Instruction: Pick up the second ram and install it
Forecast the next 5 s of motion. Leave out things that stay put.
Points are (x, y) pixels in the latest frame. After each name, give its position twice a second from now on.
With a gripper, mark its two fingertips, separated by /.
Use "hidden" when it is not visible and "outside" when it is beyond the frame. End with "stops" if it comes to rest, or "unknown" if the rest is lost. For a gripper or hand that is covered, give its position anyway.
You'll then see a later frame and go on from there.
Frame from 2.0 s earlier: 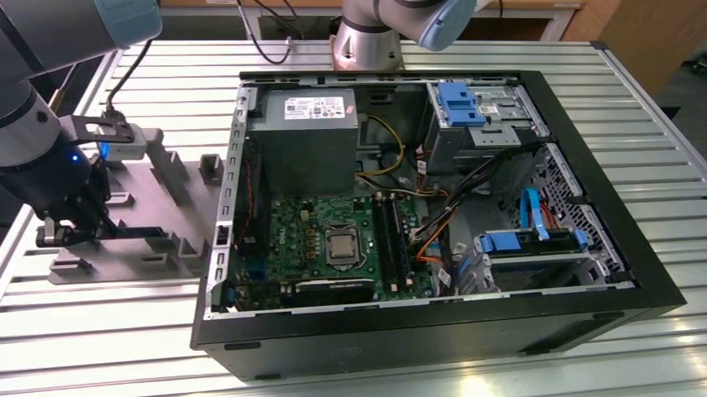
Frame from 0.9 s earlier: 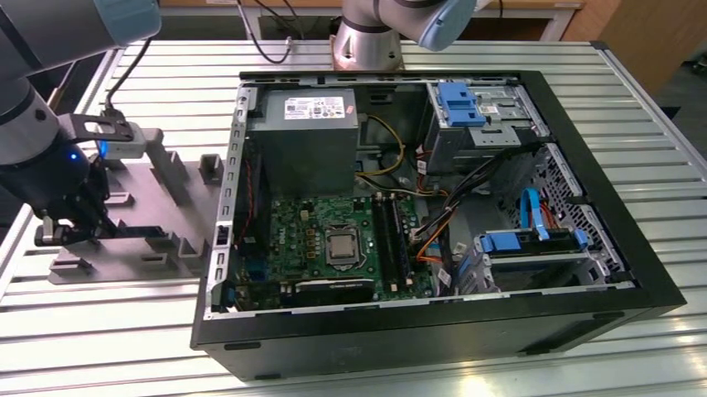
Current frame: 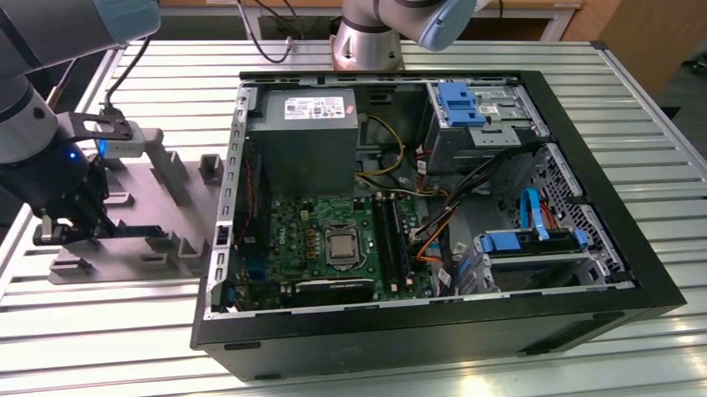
RAM stick: (112, 232) (111, 231) (109, 230) (107, 228) (102, 223) (94, 213) (84, 202) (75, 192) (64, 181) (52, 170) (39, 158)
gripper: (112, 242)/(110, 245) (111, 242)/(110, 245) (110, 241)/(109, 244) (108, 239)/(107, 242) (101, 233)/(100, 236) (92, 225)/(91, 228) (82, 215)/(80, 218) (72, 206)/(70, 209) (60, 196)/(59, 199) (48, 185)/(46, 188) (36, 174)/(34, 177)

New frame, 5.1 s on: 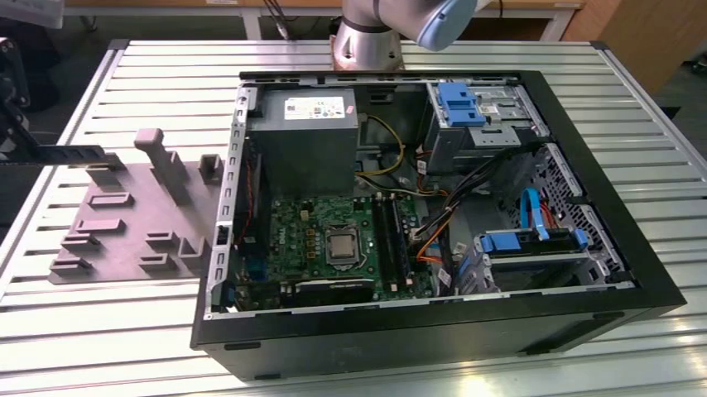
RAM stick: (36, 156) (24, 141) (12, 128) (2, 116) (0, 114) (1, 114) (6, 114) (13, 114) (20, 114) (24, 114) (33, 113)
gripper: (34, 172)/(32, 175) (20, 159)/(17, 162) (4, 145)/(2, 148) outside outside outside (2, 133)/(0, 137) (12, 133)/(10, 136) (17, 132)/(14, 136) (24, 132)/(22, 135) (32, 132)/(30, 135)

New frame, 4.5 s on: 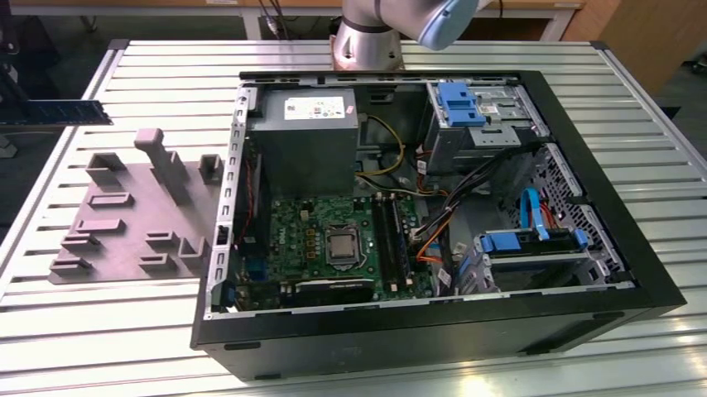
RAM stick: (24, 114) (33, 113) (41, 112) (49, 112) (56, 112) (62, 111) (67, 111) (72, 111) (77, 111) (83, 111) (87, 111)
gripper: (24, 132)/(22, 135) (32, 132)/(30, 135) (40, 131)/(38, 135) (48, 131)/(46, 134) (55, 131)/(53, 134) (61, 130)/(59, 134) (66, 130)/(65, 133) (72, 130)/(70, 133) (77, 130)/(75, 133) (82, 129)/(80, 133) (86, 129)/(84, 132)

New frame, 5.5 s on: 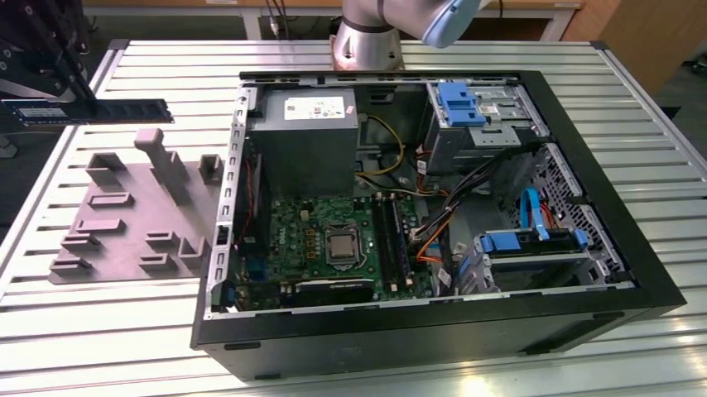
RAM stick: (88, 111) (89, 111) (92, 111) (97, 111) (102, 111) (109, 111) (118, 111) (127, 110) (134, 110) (139, 110) (143, 110)
gripper: (87, 129)/(86, 132) (89, 129)/(87, 132) (92, 129)/(91, 132) (97, 129)/(95, 132) (102, 128)/(100, 132) (109, 128)/(107, 131) (118, 128)/(117, 131) (127, 127)/(125, 131) (133, 127)/(132, 130) (138, 127)/(137, 130) (142, 126)/(141, 130)

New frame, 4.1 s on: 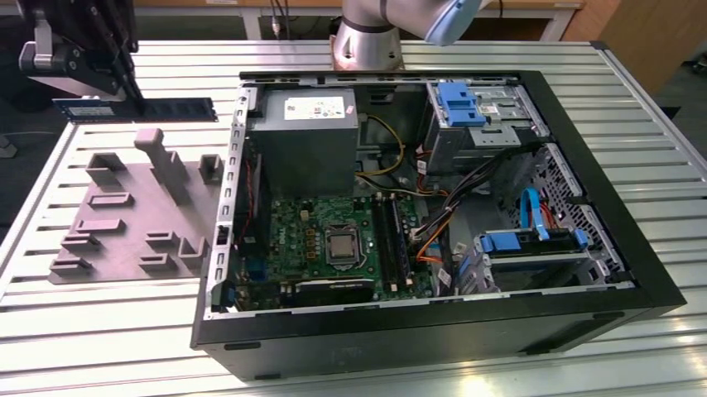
RAM stick: (136, 110) (140, 110) (143, 110) (147, 110) (152, 110) (156, 110) (163, 110) (176, 109) (189, 109) (204, 109) (220, 108)
gripper: (134, 127)/(133, 130) (139, 127)/(138, 130) (143, 126)/(141, 130) (145, 126)/(144, 130) (149, 126)/(148, 129) (153, 126)/(152, 129) (162, 125)/(161, 129) (173, 125)/(172, 128) (188, 124)/(187, 127) (203, 123)/(202, 127) (217, 123)/(217, 126)

